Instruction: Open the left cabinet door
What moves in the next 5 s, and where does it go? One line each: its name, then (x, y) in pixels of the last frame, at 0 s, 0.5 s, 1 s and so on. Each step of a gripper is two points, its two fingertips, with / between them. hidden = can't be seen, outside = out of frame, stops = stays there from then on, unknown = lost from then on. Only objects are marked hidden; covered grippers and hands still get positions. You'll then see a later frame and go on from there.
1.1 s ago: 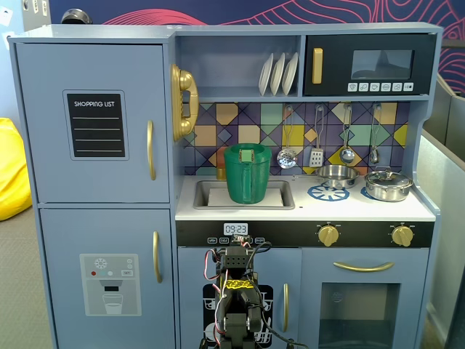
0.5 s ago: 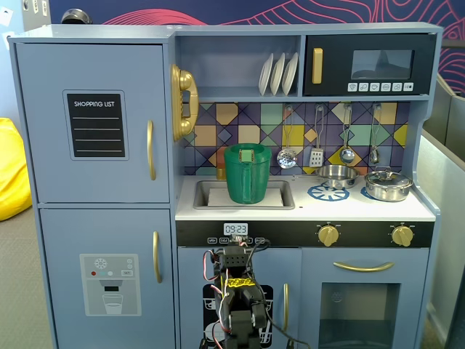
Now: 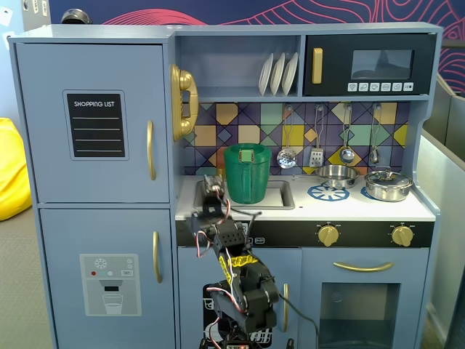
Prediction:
blue cabinet door with shopping list: (96, 123) (96, 123) (96, 123) (96, 123) (93, 126) (89, 130) (89, 129) (89, 129) (80, 134) (69, 138) (69, 138)
gripper: (204, 220)/(196, 220) (177, 170)/(167, 174) (166, 155)/(150, 161) (151, 154)/(134, 161) (131, 157)/(117, 167) (133, 157)/(121, 168) (176, 158)/(162, 165) (180, 161)/(170, 166) (139, 164)/(130, 171) (121, 166)/(113, 174) (217, 209)/(208, 210)

